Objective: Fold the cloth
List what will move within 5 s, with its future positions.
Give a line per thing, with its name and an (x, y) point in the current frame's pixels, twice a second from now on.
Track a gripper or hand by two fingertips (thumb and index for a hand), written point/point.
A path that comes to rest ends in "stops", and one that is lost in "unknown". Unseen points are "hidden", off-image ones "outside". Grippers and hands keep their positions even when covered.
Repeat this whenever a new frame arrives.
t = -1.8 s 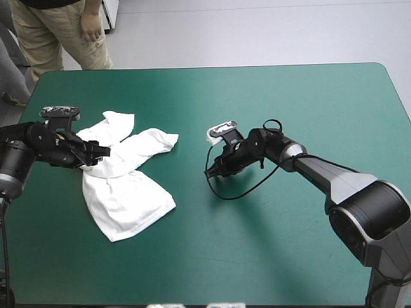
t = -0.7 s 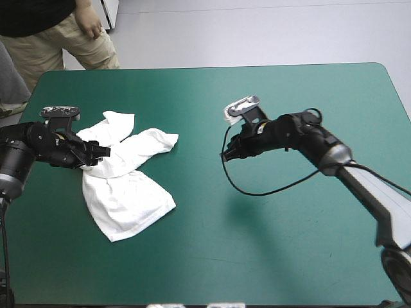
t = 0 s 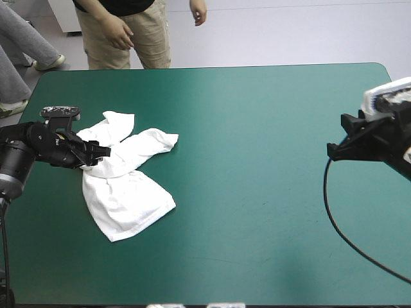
white T-shirt: (125, 176) (125, 176) (130, 177) (165, 183) (234, 201) (247, 206) stops
left gripper: (97, 142)/(92, 162) (106, 147)/(101, 165) (117, 155)/(113, 165) (164, 172)/(161, 175) (248, 200)/(245, 202) (273, 204)/(256, 210) (247, 203)/(229, 213) (211, 202)/(196, 216) (191, 204)/(177, 219) (191, 209)/(183, 218) (188, 212)/(186, 215)
right gripper: (342, 117)/(361, 112) (354, 128)/(374, 123) (361, 133)/(381, 128) (363, 133)/(383, 128) (364, 133)/(384, 128) (364, 132)/(384, 127) (364, 130)/(384, 124) (365, 127)/(385, 122) (365, 125)/(385, 120) (363, 139)/(382, 137) (352, 174)/(368, 179)
hand on the left: (133, 34)/(133, 46) (142, 53)/(139, 61) (163, 48)/(160, 55) (178, 37)/(176, 44) outside outside outside outside outside outside outside
hand on the right: (195, 17)/(196, 25) (223, 5)/(228, 9) (262, 27)/(270, 30) (280, 52)/(288, 57) (286, 36)/(293, 41) outside outside outside outside outside outside

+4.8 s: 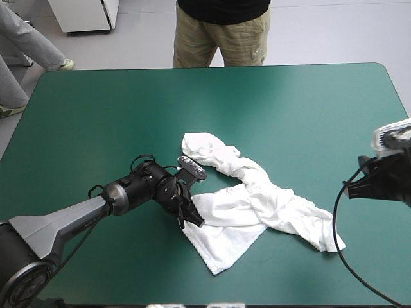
white T-shirt: (247, 207) (247, 207) (247, 207) (237, 200) (212, 143) (187, 125) (191, 156) (226, 175) (235, 174) stops
left gripper: (188, 212)/(186, 215) (188, 212)/(186, 215) (188, 212)/(185, 215) (169, 200)/(166, 203) (100, 120)/(97, 125) outside outside (124, 87)/(122, 91) (157, 96)/(154, 100) (176, 98)/(164, 108) (160, 112)/(148, 127)
right gripper: (360, 158)/(379, 160) (341, 196)/(352, 204) (322, 234)/(326, 247) (321, 226)/(323, 230) (337, 120)/(341, 117) (406, 67)/(409, 62) outside (329, 90)/(331, 87) (318, 87)/(320, 89) (318, 82)/(321, 97) (333, 76)/(339, 95)

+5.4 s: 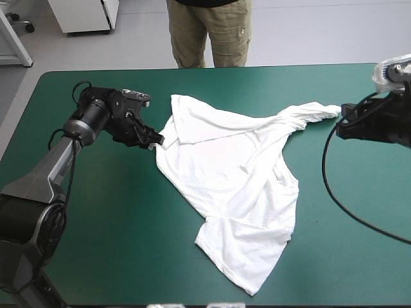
white T-shirt: (236, 176) (236, 176) (237, 175) (238, 175) (239, 173) (231, 154) (226, 119) (223, 119) (204, 151) (212, 156) (213, 158)
left gripper: (153, 131)/(145, 148) (162, 143)/(156, 153) (163, 147)/(160, 150) (163, 147)/(161, 150) (161, 147)/(159, 150) (143, 118)/(141, 121) (82, 47)/(79, 53) (30, 17)/(26, 25) (89, 51)/(85, 57) (148, 78)/(143, 83) (168, 76)/(156, 85)
right gripper: (342, 107)/(355, 117) (340, 135)/(353, 145) (310, 205)/(318, 229) (283, 221)/(290, 237) (284, 224)/(287, 228) (295, 179)/(298, 180) (324, 120)/(328, 117) outside (338, 62)/(342, 60) (289, 69)/(292, 75) (297, 64)/(301, 76)

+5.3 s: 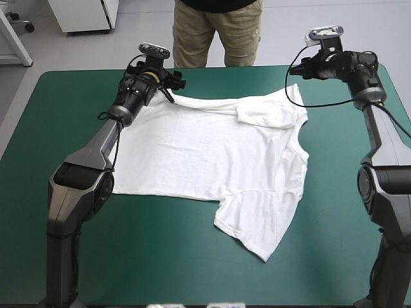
white T-shirt: (213, 158) (213, 158) (213, 158) (213, 158) (237, 163) (273, 169) (299, 172) (312, 173) stops
left gripper: (179, 74)/(164, 87) (134, 75)/(123, 94) (113, 129)/(103, 150) (111, 158)/(101, 179) (109, 155)/(99, 178) (107, 153)/(96, 176) (109, 154)/(98, 177) (115, 153)/(103, 175) (125, 147)/(114, 169) (135, 142)/(125, 163) (141, 140)/(131, 160)
right gripper: (302, 61)/(306, 78) (323, 68)/(328, 91) (311, 130)/(317, 152) (291, 176)/(296, 187) (324, 183)/(327, 189) (383, 185)/(386, 189) outside outside outside outside (241, 221)/(256, 240)

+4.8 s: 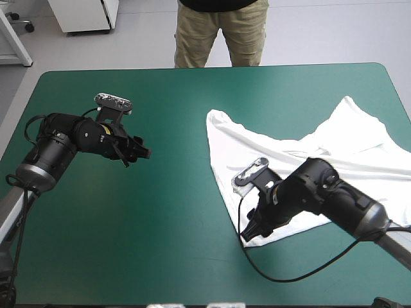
white T-shirt: (312, 173) (312, 173) (312, 173) (312, 173) (311, 174) (310, 176) (299, 163) (286, 148) (261, 135) (236, 132) (212, 130)
left gripper: (141, 139)/(131, 160) (141, 140)/(131, 161) (160, 118)/(151, 137) (200, 104)/(191, 119) (206, 112)/(200, 122) (211, 120)/(208, 124) (200, 96)/(197, 99) (183, 64)/(181, 68) (149, 37)/(146, 42) (97, 25)/(94, 31) (45, 13)/(41, 20)
right gripper: (249, 214)/(264, 235) (230, 232)/(244, 247) (245, 238)/(248, 241) (243, 239)/(247, 243) (243, 241)/(246, 244) (242, 243)/(245, 246) (252, 212)/(255, 215) (265, 173)/(268, 177) (284, 127)/(287, 130) (308, 79)/(312, 80) (332, 31)/(336, 30)

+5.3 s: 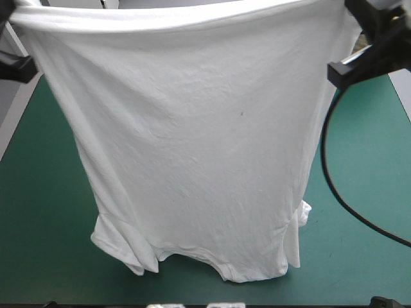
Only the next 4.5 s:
white T-shirt: (196, 128) (208, 150) (217, 62) (221, 92) (218, 122) (213, 152) (212, 171) (213, 176) stops
left gripper: (13, 5)/(9, 13) (120, 13)/(117, 17) outside (130, 97)/(128, 101) (122, 137)/(120, 141) (110, 192)/(108, 196) (108, 232)/(107, 236) (108, 242)/(106, 253) (116, 222)/(111, 242) (137, 159)/(131, 179)
right gripper: (347, 2)/(351, 0) (282, 10)/(285, 14) outside (283, 71)/(286, 74) (295, 140)/(297, 145) (303, 206)/(305, 211) (306, 238)/(308, 242) (304, 244)/(308, 252) (301, 228)/(314, 239) (302, 168)/(319, 165)

